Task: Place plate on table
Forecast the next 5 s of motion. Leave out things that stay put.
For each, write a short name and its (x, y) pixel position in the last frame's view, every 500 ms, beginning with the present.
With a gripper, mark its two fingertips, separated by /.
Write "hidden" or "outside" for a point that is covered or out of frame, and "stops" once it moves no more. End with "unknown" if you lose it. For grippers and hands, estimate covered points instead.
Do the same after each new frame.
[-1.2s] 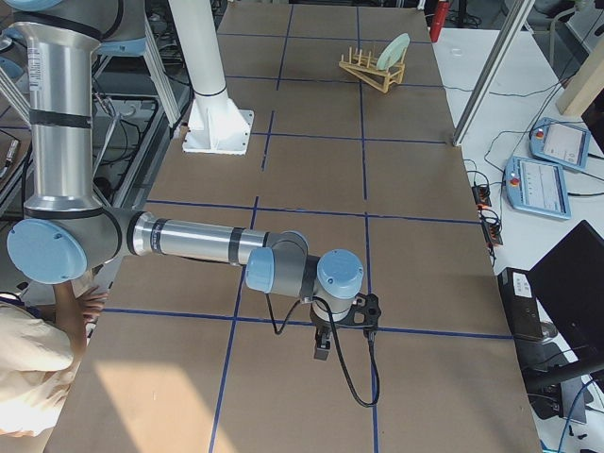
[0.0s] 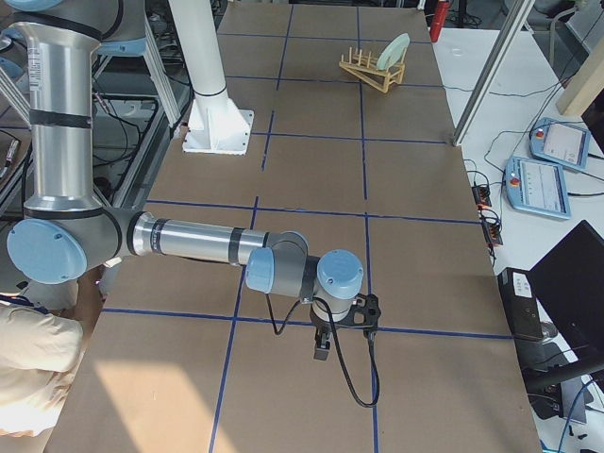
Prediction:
robot's left gripper: outside outside (386, 16)/(394, 13) (390, 36)/(404, 30) (392, 43)/(402, 39) (398, 38)/(401, 37) (402, 9)/(403, 9) (396, 18)/(399, 16) (385, 30)/(398, 25) (393, 39)/(408, 35) (400, 41)/(404, 40)

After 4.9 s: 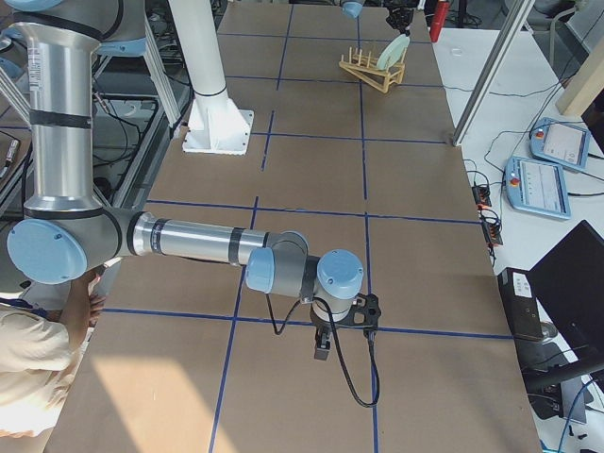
pale green plate: (393, 52) (393, 45) (393, 33) (386, 34) (361, 76) (335, 89) (315, 99) stops
robot's left gripper: (400, 41)/(405, 40) (402, 40)/(403, 40) (405, 19)/(405, 19) (403, 22)/(403, 22) (373, 77)/(373, 78) (335, 102)/(336, 103) (321, 110)/(322, 112) (339, 72)/(343, 86) (374, 18)/(371, 29) outside outside

